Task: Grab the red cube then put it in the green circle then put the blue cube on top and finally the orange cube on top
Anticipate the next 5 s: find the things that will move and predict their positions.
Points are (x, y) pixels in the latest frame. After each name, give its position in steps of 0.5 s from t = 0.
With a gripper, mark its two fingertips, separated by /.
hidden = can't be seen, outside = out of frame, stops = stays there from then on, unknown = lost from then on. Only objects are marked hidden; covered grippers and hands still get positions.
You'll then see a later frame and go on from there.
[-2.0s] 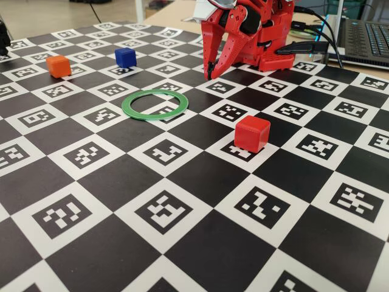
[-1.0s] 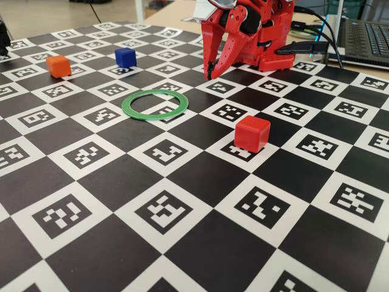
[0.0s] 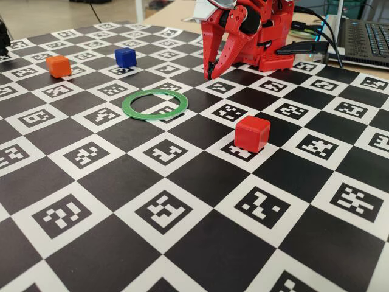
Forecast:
red robot gripper: (212, 78)/(207, 80) (212, 78)/(207, 79) (211, 79)/(207, 80) (218, 72)/(214, 74) (233, 53)/(232, 55) (249, 35)/(250, 37) (246, 61)/(260, 57) (239, 99)/(267, 87) (232, 132)/(272, 114) (223, 147)/(265, 127) (222, 151)/(263, 130)

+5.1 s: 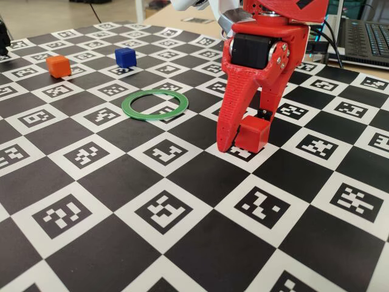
red cube: (252, 134) (253, 134) (244, 78) (191, 59) (150, 51) (150, 77) (152, 88) (154, 93) stops
red robot gripper: (222, 151)/(263, 130) (243, 145)/(263, 130) (231, 91)/(253, 73) (178, 70)/(201, 55) (137, 61)/(160, 48) (138, 86)/(161, 73) (140, 97)/(162, 85) (142, 102)/(164, 89) (143, 103)/(165, 91) (130, 107)/(167, 92) (114, 73)/(161, 63)

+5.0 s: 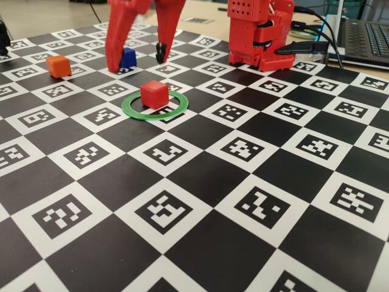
blue cube: (126, 58) (126, 58) (126, 58) (126, 58) (126, 58) (126, 58) (126, 58) (126, 58) (126, 58) (127, 52) (128, 43)
red robot gripper: (114, 73)/(161, 63) (108, 15)/(155, 13) outside (92, 37)/(132, 32) (100, 63)/(138, 55) (98, 66)/(137, 59) (100, 68)/(138, 61) (104, 69)/(139, 62) (108, 69)/(137, 62) (114, 62)/(136, 56) (117, 53)/(137, 47)

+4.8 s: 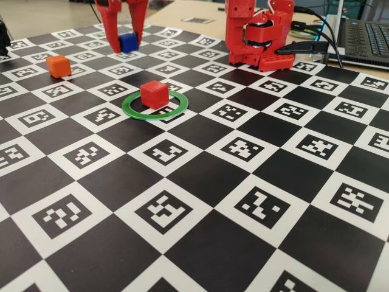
blue cube: (128, 43) hidden hidden (164, 11) (168, 49) (162, 60) (154, 60) (150, 59) (151, 62) (156, 67) (157, 70)
red robot gripper: (117, 53)/(137, 47) outside outside (150, 25)/(174, 11) (155, 64)/(179, 50) (149, 73)/(172, 60) (140, 73)/(164, 60) (135, 72)/(160, 60) (137, 75)/(161, 63) (142, 79)/(166, 67) (144, 83)/(167, 71)

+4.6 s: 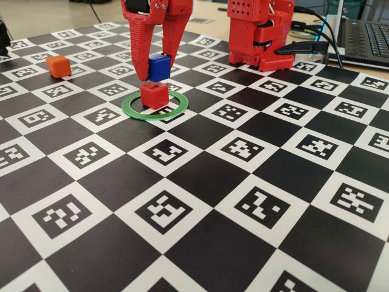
red robot gripper: (143, 80)/(167, 68) (144, 84)/(167, 71) (144, 87)/(167, 75) (133, 91)/(168, 78) (121, 68)/(169, 62) outside outside (27, 20)/(82, 23) (27, 63)/(79, 58) (23, 72)/(75, 68) (47, 77)/(77, 71)

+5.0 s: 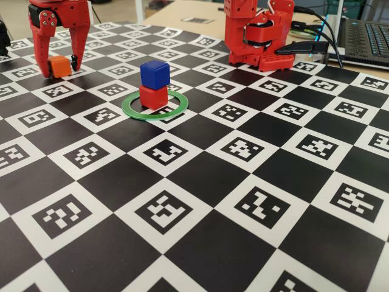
orange cube: (60, 67) (66, 52) (72, 37) (96, 15) (125, 4) (143, 26) (150, 33) (157, 43) (154, 49) (154, 53) (154, 53)
red robot gripper: (47, 77)/(77, 71) (54, 63)/(81, 56) (61, 48)/(85, 42) (82, 27)/(108, 20) (111, 16)/(137, 8) (131, 40)/(156, 29) (136, 48)/(160, 36) (144, 58)/(168, 45) (141, 64)/(165, 52) (142, 68)/(166, 55) (135, 42)/(168, 37)

